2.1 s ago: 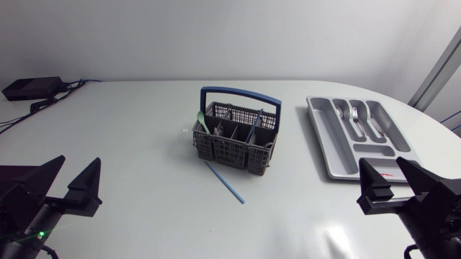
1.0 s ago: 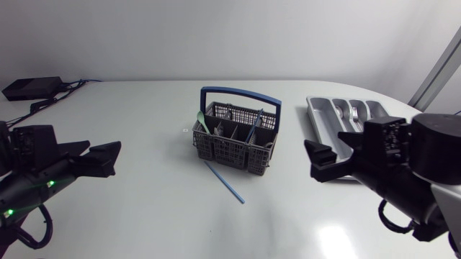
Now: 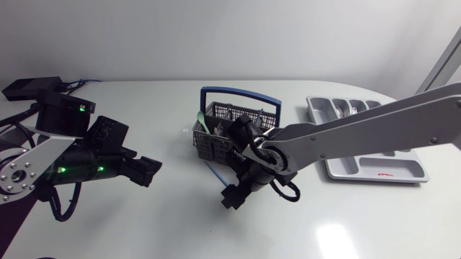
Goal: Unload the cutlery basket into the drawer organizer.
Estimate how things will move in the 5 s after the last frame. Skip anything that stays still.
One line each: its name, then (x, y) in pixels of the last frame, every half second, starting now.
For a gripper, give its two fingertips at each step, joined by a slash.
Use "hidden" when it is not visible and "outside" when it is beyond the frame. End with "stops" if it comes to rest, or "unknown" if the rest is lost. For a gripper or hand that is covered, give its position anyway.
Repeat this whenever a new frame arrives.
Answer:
blue chopstick: (225, 182) (225, 182) (261, 156) (297, 131) (330, 121) (342, 137) (333, 148) stops
blue chopstick: (251, 132) (251, 132) (251, 132) (251, 132) (251, 132) (251, 132) (251, 132) (250, 132) (250, 132) (248, 130) (242, 113)
robot's left gripper: (137, 153)/(164, 166) (144, 156)/(169, 170) (146, 159)/(171, 174) (146, 156)/(171, 171) (165, 145)/(189, 161) (204, 126)/(226, 142) (234, 120)/(253, 133) (249, 114)/(264, 123) (255, 111)/(264, 116) (254, 114)/(256, 115) (249, 93)/(251, 94)
robot's right gripper: (231, 200)/(248, 183) (236, 198)/(241, 193) (244, 213)/(244, 213) (278, 183)/(278, 183) (350, 141)/(351, 141) (347, 153)/(347, 153) (331, 156)/(350, 157) (323, 158)/(348, 159) (320, 160)/(345, 160) (321, 163)/(347, 162) (314, 165)/(340, 162)

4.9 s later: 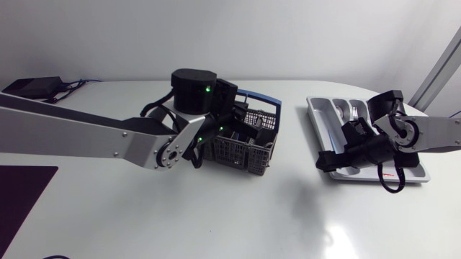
blue chopstick: (242, 121) (243, 81) (252, 99) (256, 108) (257, 113) (290, 119) (342, 119) (343, 132) (341, 140) (339, 148) (339, 150)
robot's left gripper: (249, 102)/(250, 103) (251, 53)/(253, 53) (261, 70)/(262, 70) (263, 77)/(264, 77) (262, 82)/(265, 81) (233, 30)/(256, 24) (249, 90)/(271, 109) (253, 115)/(270, 139) (255, 124)/(269, 149) (261, 134)/(272, 155) (265, 127)/(275, 145)
robot's right gripper: (315, 167)/(341, 165) (307, 141)/(334, 133) (268, 133)/(291, 121) (251, 132)/(262, 127) (253, 133)/(254, 133) (282, 144)/(282, 143) (342, 144)/(343, 144) (335, 139)/(336, 139) (326, 149)/(344, 150) (330, 154)/(357, 154) (329, 158)/(356, 158)

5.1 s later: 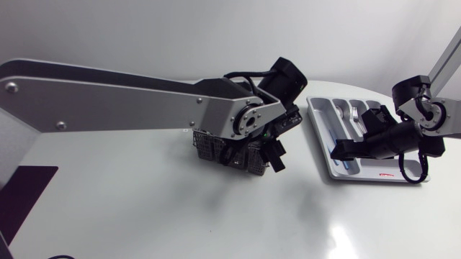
small metal spoon: hidden hidden hidden hidden hidden hidden (294, 165) hidden hidden (304, 173) (345, 171)
robot's left gripper: (265, 128)/(274, 146) (263, 130)/(271, 145) (264, 135)/(265, 137) (267, 107)/(268, 107) (271, 98)/(272, 98) (276, 135)/(277, 135) (281, 145)/(281, 146) (282, 147)/(282, 147) (276, 144)/(283, 150) (251, 81)/(276, 89) (218, 60)/(244, 68)
robot's right gripper: (329, 159)/(356, 158) (329, 160)/(356, 160) (330, 160)/(357, 160) (326, 163)/(353, 160) (315, 156)/(343, 137) (292, 180)/(317, 150) (282, 170)/(294, 154) (285, 165)/(287, 162) (286, 167)/(287, 166) (300, 177)/(300, 177) (335, 179)/(335, 179)

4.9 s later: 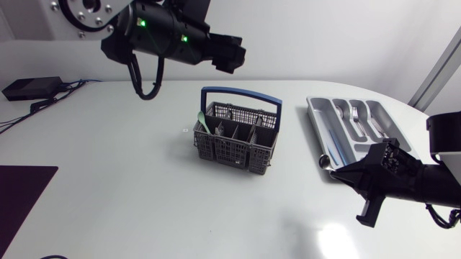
small metal spoon: (337, 173) (375, 163) (390, 165) (386, 173) stops
robot's left gripper: (221, 54)/(247, 61) (203, 76)/(227, 84) (200, 95)/(222, 104) (205, 113)/(226, 123) (212, 120)/(232, 127) (211, 128)/(226, 133) (213, 130)/(222, 133) (220, 127)/(222, 127) (229, 105)/(229, 105) (225, 97)/(225, 97) (253, 146)/(253, 146)
robot's right gripper: (330, 176)/(330, 176) (370, 168)/(370, 168) (386, 168)/(386, 168) (385, 172)/(384, 163) (382, 161)/(389, 136) (370, 174)/(382, 146) (363, 181)/(375, 152) (361, 186)/(373, 157) (358, 189)/(371, 158) (342, 186)/(359, 155) (303, 192)/(320, 156)

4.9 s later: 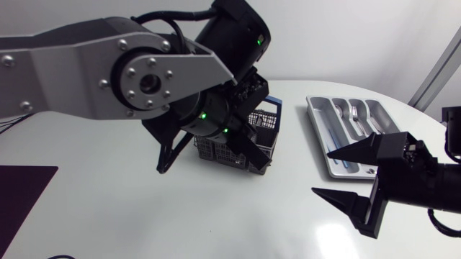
white plastic spoon: hidden (272, 176) (275, 180) (277, 183) (295, 187) (341, 193) (367, 179) (386, 168) stops
robot's left gripper: (246, 135)/(246, 135) (262, 159)/(263, 159) (268, 164)/(268, 164) (265, 163)/(265, 163) (237, 106)/(256, 110) (183, 96)/(201, 100) (180, 103)/(197, 108) (183, 104)/(199, 111) (191, 107)/(207, 116) (197, 113)/(211, 120) (196, 111)/(207, 116)
robot's right gripper: (310, 192)/(327, 156) (277, 193)/(291, 160) (267, 183)/(274, 166) (266, 180)/(266, 178) (272, 196)/(273, 194) (329, 196)/(329, 194) (375, 167)/(375, 166) (380, 171)/(380, 169) (389, 167)/(390, 150) (375, 172)/(383, 145) (357, 183)/(367, 150)

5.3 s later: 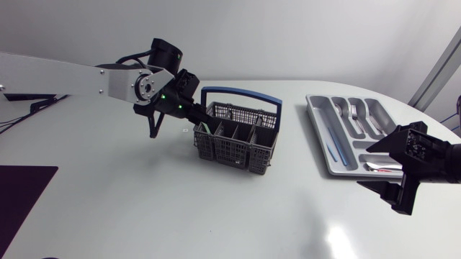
green plastic spoon: (207, 129) (207, 129) (207, 117) (207, 101) (241, 121) (255, 135) (257, 137) (269, 146) (283, 157) (319, 161) (355, 165)
robot's left gripper: (199, 111)/(207, 115) (203, 113)/(204, 114) (209, 109)/(209, 109) (200, 78)/(200, 78) (229, 97)/(229, 97) (243, 112)/(243, 112) (244, 112)/(244, 112) (240, 114)/(246, 114) (219, 83)/(239, 81) (215, 97)/(235, 102) (220, 105)/(240, 113)
robot's right gripper: (355, 186)/(365, 152) (354, 192)/(364, 158) (347, 196)/(357, 160) (335, 195)/(350, 157) (300, 169)/(318, 137) (260, 145)/(276, 125) (247, 138)/(254, 130) (249, 137)/(250, 136) (277, 161)/(278, 160) (356, 174)/(356, 172) (387, 162)/(387, 160)

